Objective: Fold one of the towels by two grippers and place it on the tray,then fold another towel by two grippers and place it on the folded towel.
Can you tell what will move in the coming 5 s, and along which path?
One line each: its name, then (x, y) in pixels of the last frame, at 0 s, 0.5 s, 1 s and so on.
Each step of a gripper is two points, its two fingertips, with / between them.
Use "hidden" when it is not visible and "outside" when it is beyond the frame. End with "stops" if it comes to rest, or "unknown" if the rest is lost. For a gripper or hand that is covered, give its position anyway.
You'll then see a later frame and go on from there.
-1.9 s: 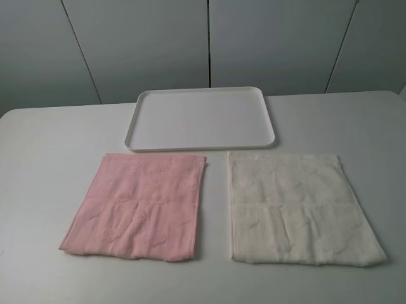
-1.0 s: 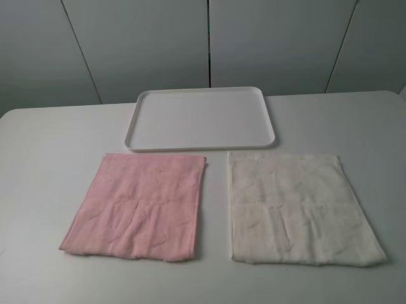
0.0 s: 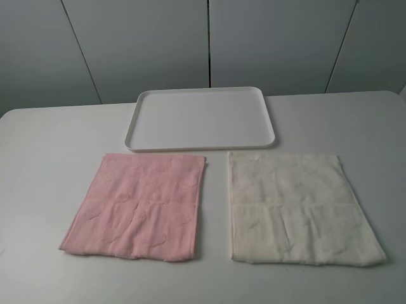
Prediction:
left gripper: outside outside outside (17, 122)/(18, 118) (76, 133)/(78, 129) (162, 175)/(165, 172) (210, 224)/(211, 220) (229, 257)/(231, 250) (233, 268)/(236, 256) (235, 270)/(238, 257) (235, 270)/(238, 256)
right gripper: outside outside outside (343, 111)/(343, 115) (331, 94)/(332, 97) (323, 92)/(325, 95) (326, 103)/(328, 106) (328, 116)/(330, 120) (327, 132)/(329, 136) (336, 144)/(339, 147) (359, 173)/(363, 176)

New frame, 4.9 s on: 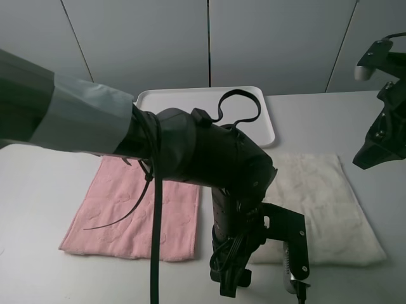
left gripper: (235, 270)/(239, 257) (235, 270)/(238, 256) (234, 270)/(237, 256) (234, 270)/(237, 256) (234, 270)/(237, 256) (234, 270)/(237, 256) (234, 270)/(237, 256) (234, 269)/(238, 255) (236, 266)/(239, 252) (241, 259)/(242, 252) (245, 253)/(245, 250)
right gripper: (357, 165)/(360, 167) (372, 216)/(376, 219) (386, 260)/(389, 267) (387, 269)/(392, 288) (379, 265)/(384, 288) (378, 262)/(384, 282) (376, 258)/(384, 276) (373, 254)/(381, 269) (366, 249)/(370, 259) (363, 248)/(365, 254) (362, 248)/(365, 254)

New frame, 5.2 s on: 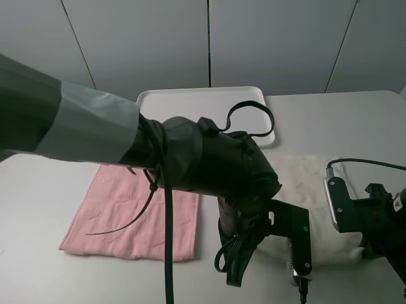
cream towel: (298, 209) (297, 197) (295, 177) (292, 168) (290, 166) (288, 173) stops
left gripper: (246, 251)/(246, 249) (247, 217)/(248, 215) (245, 173)/(246, 171) (239, 144)/(239, 142) (235, 148)/(236, 145) (226, 152)/(236, 146) (209, 140)/(239, 156) (205, 153)/(236, 166) (200, 166)/(233, 175) stops
right gripper: (362, 248)/(365, 253) (362, 228)/(363, 233) (345, 183)/(347, 188) (328, 169)/(329, 174) (310, 150)/(311, 155) (307, 147)/(320, 156) (327, 147)/(374, 144) (321, 155)/(367, 153) (314, 163)/(359, 162) (320, 162)/(365, 165) (322, 177)/(366, 176)

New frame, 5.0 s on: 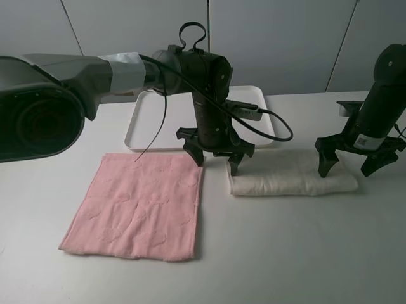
cream towel: (290, 173) (293, 173) (295, 173) (297, 174) (295, 174) (293, 174) (291, 174) (287, 174) (284, 174) (281, 169) (272, 166)
left gripper: (200, 166)/(233, 175) (200, 166)/(233, 176) (200, 166)/(232, 176) (201, 166)/(233, 176) (204, 167)/(237, 177) (207, 165)/(239, 175) (207, 159)/(240, 172) (209, 160)/(240, 174) (205, 162)/(236, 177) stops
right gripper: (322, 177)/(366, 176) (326, 176)/(359, 173) (331, 176)/(352, 170) (333, 176)/(345, 168) (330, 175)/(340, 168) (330, 176)/(339, 169) (328, 176)/(337, 169) (324, 177)/(334, 170) (321, 178)/(330, 170) (318, 159)/(328, 152) (292, 144)/(302, 140)

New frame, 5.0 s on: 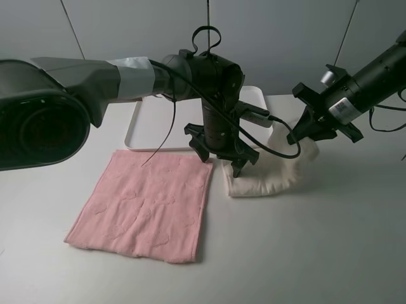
cream towel: (271, 165) (262, 167) (254, 168) (250, 167) (248, 167) (247, 167) (246, 167) (245, 167) (245, 167) (246, 168) (246, 144)
left gripper: (204, 162)/(235, 177) (203, 162)/(234, 177) (201, 162)/(231, 176) (198, 159)/(229, 170) (194, 138)/(225, 149) (189, 121)/(220, 130) (185, 117)/(215, 124) (180, 112)/(211, 118) (178, 110)/(209, 116) (178, 110)/(208, 117) (166, 101)/(196, 106)
right gripper: (290, 143)/(299, 139) (274, 150)/(280, 150) (262, 146)/(267, 148) (254, 143)/(260, 148) (243, 148)/(254, 157) (237, 151)/(251, 164) (248, 149)/(265, 162) (258, 148)/(278, 160) (258, 157)/(280, 169) (257, 166)/(270, 171) (256, 140)/(261, 140)

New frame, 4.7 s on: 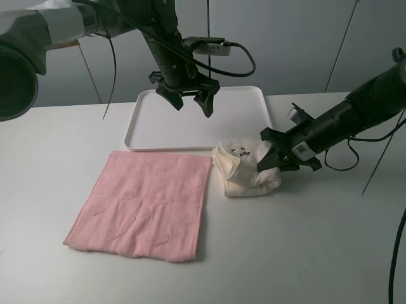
cream towel: (247, 168) (245, 125) (225, 87) (195, 81) (191, 101) (198, 112) (199, 112) (199, 113) (199, 113) hidden hidden
left gripper: (178, 110)/(208, 117) (157, 94)/(186, 98) (138, 90)/(166, 93) (123, 93)/(152, 98) (117, 91)/(146, 97) (109, 108)/(134, 112) (94, 141)/(110, 142) (79, 174)/(86, 172) (63, 206)/(65, 202) (47, 237)/(49, 232) (44, 255)/(47, 249)
right gripper: (258, 168)/(264, 168) (254, 117)/(259, 118) (233, 75)/(238, 77) (204, 69)/(208, 73) (199, 95)/(206, 98) (210, 113)/(218, 116) (217, 118)/(224, 121) (225, 123)/(230, 126) (211, 167)/(213, 171) (186, 229)/(187, 234) (182, 248)/(182, 257)

